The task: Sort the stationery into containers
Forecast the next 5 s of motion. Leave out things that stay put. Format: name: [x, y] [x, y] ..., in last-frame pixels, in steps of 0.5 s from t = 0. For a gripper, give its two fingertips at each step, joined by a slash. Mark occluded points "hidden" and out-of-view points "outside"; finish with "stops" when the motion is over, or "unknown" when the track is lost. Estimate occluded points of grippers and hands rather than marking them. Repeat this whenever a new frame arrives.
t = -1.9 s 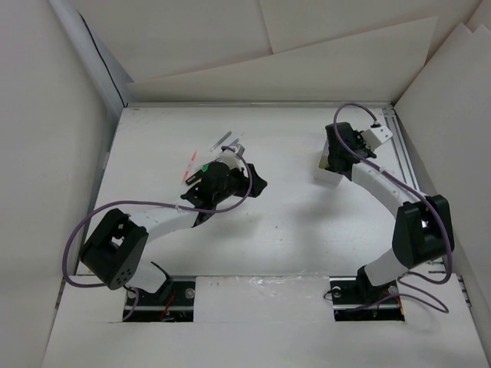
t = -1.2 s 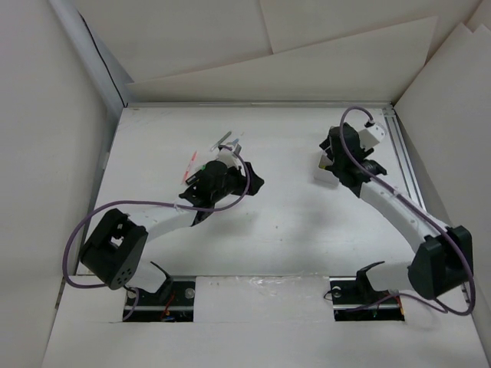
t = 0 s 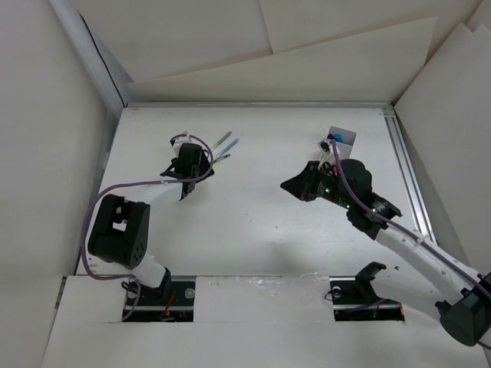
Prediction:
black highlighter with green cap: hidden hidden hidden hidden hidden hidden hidden hidden hidden [244, 173] [256, 185]
thin yellow pen: [209, 173] [209, 173] [209, 173] [209, 174] [210, 176] [213, 178] [213, 183] [211, 191] [210, 192] [210, 192] [212, 189]
left gripper: [213, 170]/[198, 181] [213, 171]/[195, 182] [213, 172]/[193, 184] [213, 171]/[191, 184] [214, 173]/[193, 185] [221, 181]/[205, 190] [219, 184]/[207, 192] [219, 188]/[207, 194] [216, 186]/[209, 190] [232, 185]/[229, 188] [258, 195]/[254, 196]
right gripper: [280, 186]/[290, 190] [279, 184]/[288, 189] [277, 185]/[287, 190] [276, 187]/[286, 191] [274, 188]/[284, 192] [273, 188]/[283, 193] [271, 191]/[281, 196] [266, 196]/[276, 199] [262, 198]/[272, 202] [255, 189]/[265, 194] [256, 174]/[266, 181]

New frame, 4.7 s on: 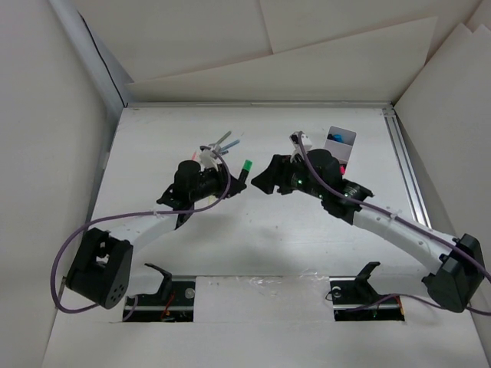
black highlighter with green cap: [244, 173] [262, 192] [265, 202] [262, 200] [262, 195] [262, 194] [269, 188] [290, 171] [319, 154] [328, 160] [331, 164]
left gripper: [246, 185]/[243, 188] [263, 201]/[259, 202] [264, 211]/[260, 213] [262, 207]/[258, 210] [262, 204]/[259, 206] [262, 201]/[257, 204] [258, 194]/[253, 199] [252, 188]/[247, 193] [239, 184]/[234, 191] [231, 184]/[226, 193] [222, 182]/[217, 195]
right gripper: [251, 182]/[262, 187] [258, 173]/[269, 180] [259, 182]/[271, 189] [261, 185]/[271, 191] [262, 183]/[269, 188] [264, 185]/[268, 188] [271, 179]/[275, 182] [291, 163]/[295, 167] [322, 148]/[325, 153] [328, 155]/[331, 161] [322, 151]/[325, 164]

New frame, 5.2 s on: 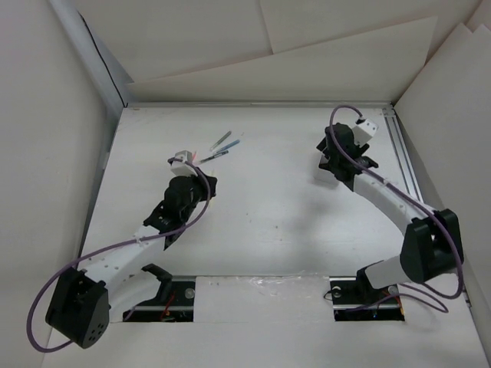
thin yellow pen: [213, 187] [213, 187] hidden [213, 193] [236, 183] [252, 182] [263, 177] [307, 155] hidden hidden hidden
left gripper: [217, 180]/[213, 195] [218, 197]/[205, 205] [219, 197]/[203, 207] [216, 198]/[209, 203] [237, 191]/[233, 193] [252, 189]/[249, 192] [258, 191]/[253, 195] [259, 186]/[253, 191] [253, 176]/[248, 183] [246, 166]/[239, 173] [220, 162]/[208, 172]
right gripper: [317, 147]/[321, 165] [321, 151]/[326, 161] [300, 163]/[306, 173] [284, 166]/[291, 177] [263, 170]/[272, 177] [253, 172]/[261, 177] [261, 164]/[266, 168] [308, 146]/[312, 150] [335, 139]/[338, 145] [329, 141]/[333, 149] [329, 140]/[333, 152]

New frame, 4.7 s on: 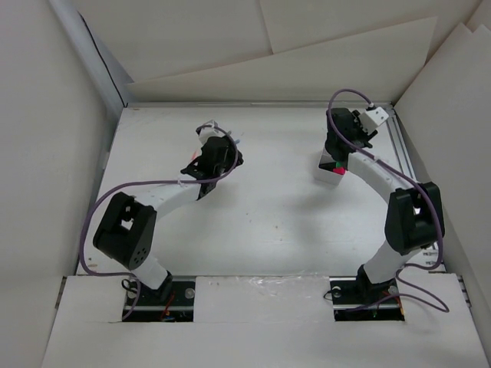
thin orange pen: [189, 167] hidden [189, 167] [191, 166] [201, 159] [231, 157] [250, 167] [272, 168] [306, 158] [341, 148] [338, 151]
left gripper: [243, 160]/[235, 167] [203, 164]/[188, 176] [202, 166]/[182, 177] [200, 170]/[180, 178] [205, 166]/[196, 170] [233, 165]/[230, 168] [250, 177]/[247, 179] [259, 182]/[255, 185] [263, 183]/[258, 187] [267, 185]/[261, 189] [262, 182]/[256, 187]
right gripper: [328, 140]/[331, 151] [331, 140]/[335, 153] [311, 148]/[317, 163] [305, 150]/[310, 164] [284, 160]/[292, 171] [262, 160]/[273, 169] [257, 161]/[266, 167] [269, 159]/[275, 163] [306, 149]/[311, 153] [344, 139]/[346, 144] [342, 143]/[344, 148]

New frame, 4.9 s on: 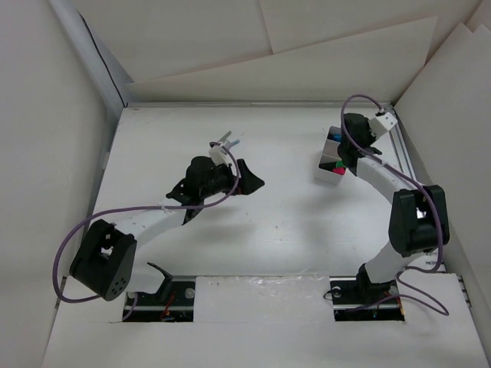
dark ballpoint pen: hidden hidden hidden [211, 158] hidden [213, 153] [232, 153] [255, 163] [268, 175] [271, 180] [276, 177]
left gripper: [265, 182]/[259, 187] [249, 178]/[242, 186] [233, 163]/[219, 169] [222, 159]/[206, 162] [216, 166]/[200, 162] [213, 167]/[207, 165] [231, 173]/[227, 173] [252, 177]/[248, 180] [263, 187]/[260, 190] [267, 191]/[264, 193] [271, 193]/[266, 196]
right gripper: [342, 143]/[344, 148] [340, 140]/[344, 151] [317, 153]/[322, 165] [311, 155]/[317, 167] [309, 154]/[316, 167] [310, 154]/[316, 167] [309, 152]/[316, 166] [301, 155]/[311, 167] [280, 166]/[290, 174] [271, 167]/[280, 173] [275, 162]/[281, 166]

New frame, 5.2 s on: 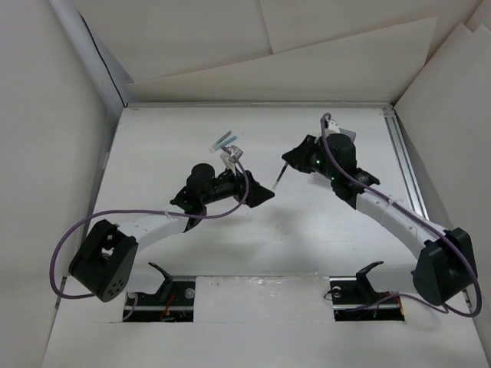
dark ballpoint pen: [282, 172] [343, 140] [340, 148] hidden [340, 153] hidden hidden hidden hidden hidden hidden
left gripper: [275, 194]/[268, 198] [269, 189]/[262, 194] [265, 191]/[259, 195] [261, 186]/[255, 192] [251, 169]/[243, 176] [236, 151]/[221, 156] [228, 145]/[212, 145] [228, 148]/[213, 146] [228, 152]/[213, 148] [228, 150]/[215, 147] [226, 150]/[219, 149]
right gripper: [282, 156]/[287, 160] [344, 135]/[347, 140] [337, 141]/[340, 148] [334, 139]/[338, 149] [338, 140]/[343, 152] [329, 155]/[334, 168] [323, 159]/[329, 172] [321, 161]/[327, 174] [319, 162]/[326, 174] stops

